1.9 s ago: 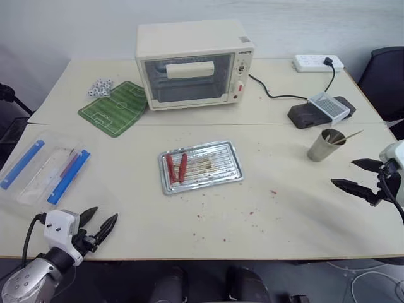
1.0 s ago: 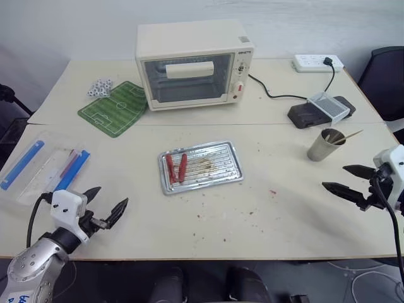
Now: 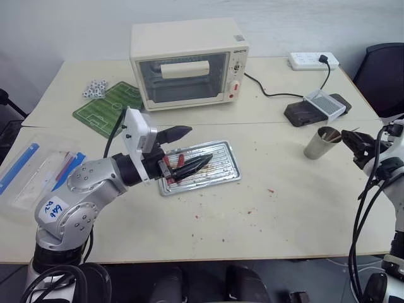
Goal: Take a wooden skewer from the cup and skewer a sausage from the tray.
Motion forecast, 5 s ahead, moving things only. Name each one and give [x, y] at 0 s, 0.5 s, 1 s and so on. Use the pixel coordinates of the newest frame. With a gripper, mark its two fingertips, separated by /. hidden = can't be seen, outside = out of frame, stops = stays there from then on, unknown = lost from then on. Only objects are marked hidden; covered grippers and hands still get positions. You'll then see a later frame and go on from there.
wooden skewer: [335, 139] [331, 121] [328, 103] [287, 89] [223, 120] [210, 112] [211, 108] [212, 108] [214, 110] [216, 110] [204, 103]
left gripper: [193, 129]/[213, 154] [193, 127]/[214, 152] [193, 125]/[214, 150] [194, 122]/[215, 148] [191, 116]/[214, 144] [197, 103]/[218, 127] [206, 107]/[215, 116] [208, 110]/[214, 114] [204, 106]/[216, 117] [211, 107]/[217, 113] [197, 106]/[199, 110]
right gripper: [342, 131]/[347, 131] [343, 103]/[348, 102] [344, 75]/[348, 73] [304, 56]/[307, 52] [237, 92]/[240, 89] [228, 82]/[231, 80] [231, 78]/[233, 76] [233, 77]/[235, 75] [234, 80]/[236, 78] [235, 80]/[238, 78] [234, 77]/[239, 86]

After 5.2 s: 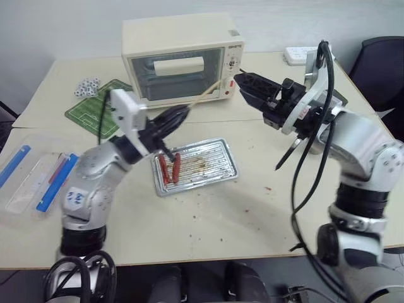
wooden skewer: [198, 100] [151, 112] [126, 120] [114, 121] [116, 118] [120, 117] [135, 130] [157, 150] [179, 170] [182, 168] [183, 165]
red sausage: [176, 168] [171, 169] [170, 169] [170, 170] [170, 171] [170, 166] [185, 163] [210, 165] [235, 166] [235, 163] [234, 161]
left gripper: [188, 105]/[191, 109] [143, 116]/[145, 120] [118, 124]/[121, 128] [105, 125]/[109, 129] [107, 123]/[111, 126] [111, 122]/[115, 125] [126, 132]/[129, 136] [147, 149]/[149, 154] [168, 167]/[169, 172] [169, 165]/[170, 171] [169, 162]/[170, 168]
right gripper: [234, 76]/[240, 90] [207, 110]/[214, 112] [178, 146]/[190, 142] [160, 168]/[175, 162] [163, 172]/[173, 168] [165, 168]/[171, 164] [180, 166]/[184, 160] [205, 168]/[207, 161] [230, 170]/[229, 162] [230, 168]/[229, 159] [229, 166]/[228, 157]

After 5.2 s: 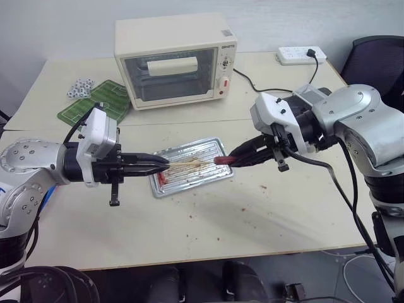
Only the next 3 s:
wooden skewer: [184, 163] [184, 164] [188, 165] [187, 164] [87, 163] hidden [20, 199]
red sausage: [234, 160] [234, 162] [230, 163] [220, 160] [111, 146] [11, 149] [25, 172]
left gripper: [169, 161]/[170, 167] [169, 162]/[170, 167] [173, 162]/[173, 167] [172, 162]/[172, 167] [75, 168]/[78, 172] outside outside
right gripper: [229, 165]/[228, 156] [229, 167]/[228, 158] [225, 168]/[224, 158] [218, 166]/[215, 148] [221, 145]/[220, 120] [223, 130]/[224, 100] [221, 128]/[221, 97]

